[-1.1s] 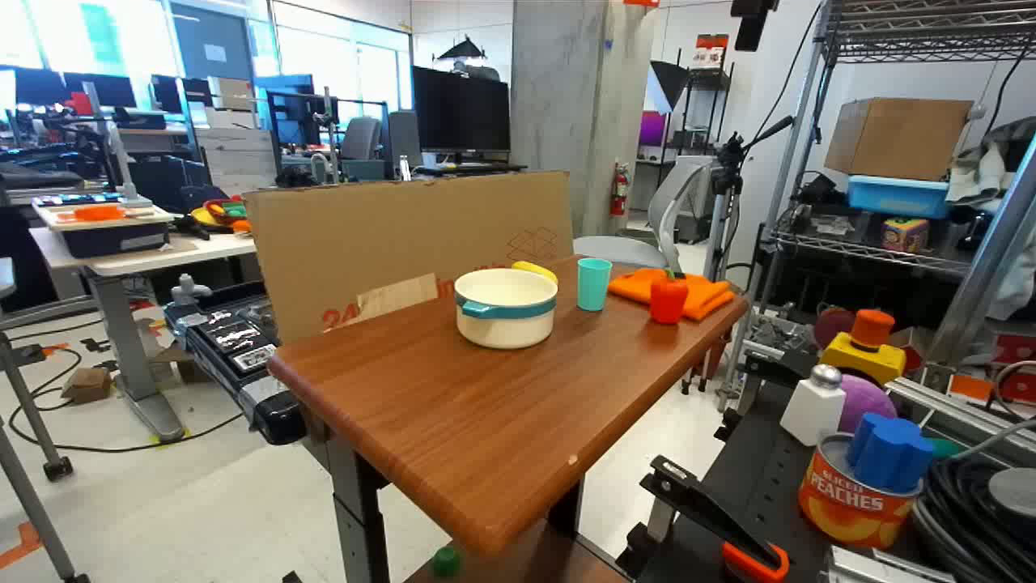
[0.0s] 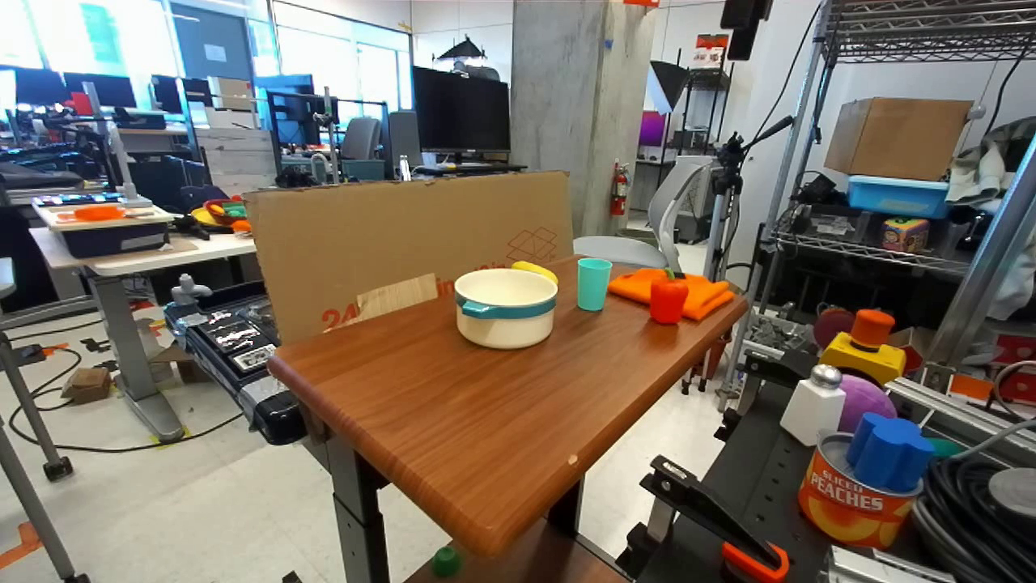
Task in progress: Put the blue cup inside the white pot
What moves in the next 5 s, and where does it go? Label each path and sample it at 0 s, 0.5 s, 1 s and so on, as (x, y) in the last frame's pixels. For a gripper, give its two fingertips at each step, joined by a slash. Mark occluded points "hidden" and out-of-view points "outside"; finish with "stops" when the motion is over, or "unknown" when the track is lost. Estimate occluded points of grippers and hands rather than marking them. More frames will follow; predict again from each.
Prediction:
teal blue cup: (594, 283) (594, 283) (594, 283) (594, 283) (594, 283) (594, 283) (594, 283) (592, 284) (582, 279) (567, 249) (547, 241)
gripper: (740, 59)/(736, 31) (687, 108)/(665, 94) (645, 166)/(614, 166) (615, 206)/(584, 215) (601, 234)/(572, 248) (599, 248)/(570, 262) (594, 260)/(566, 276) (587, 278)/(570, 288) (584, 274)/(583, 275) (574, 246)/(573, 246) (537, 200)/(536, 200)

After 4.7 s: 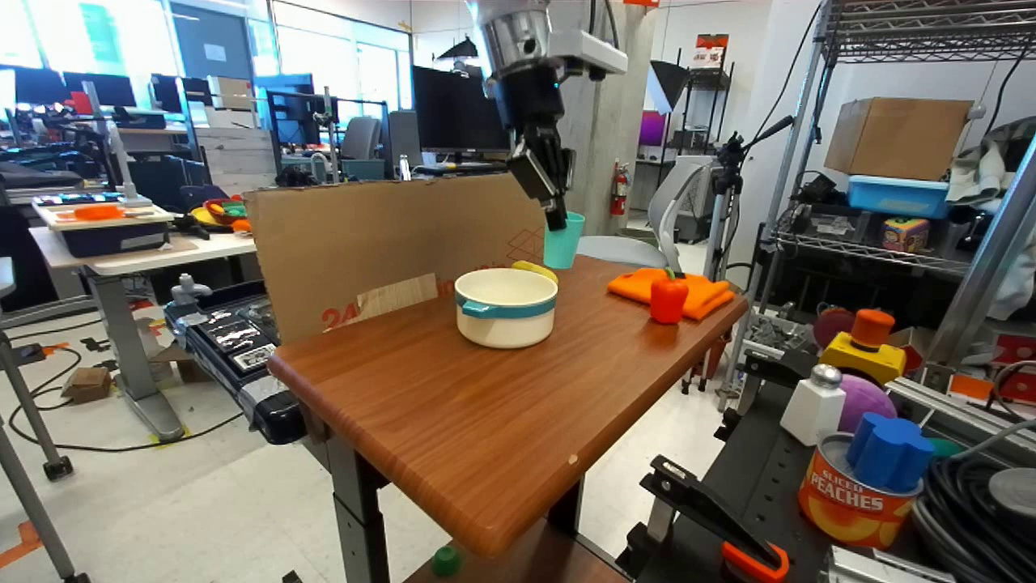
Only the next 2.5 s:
teal blue cup: (562, 240) (539, 242) (516, 244) (512, 262) (511, 283) (510, 300)
gripper: (561, 228)/(560, 229) (530, 201)/(529, 201) (513, 228)/(512, 228) (507, 257)/(506, 257) (508, 276)/(507, 276) (511, 279)/(499, 287)

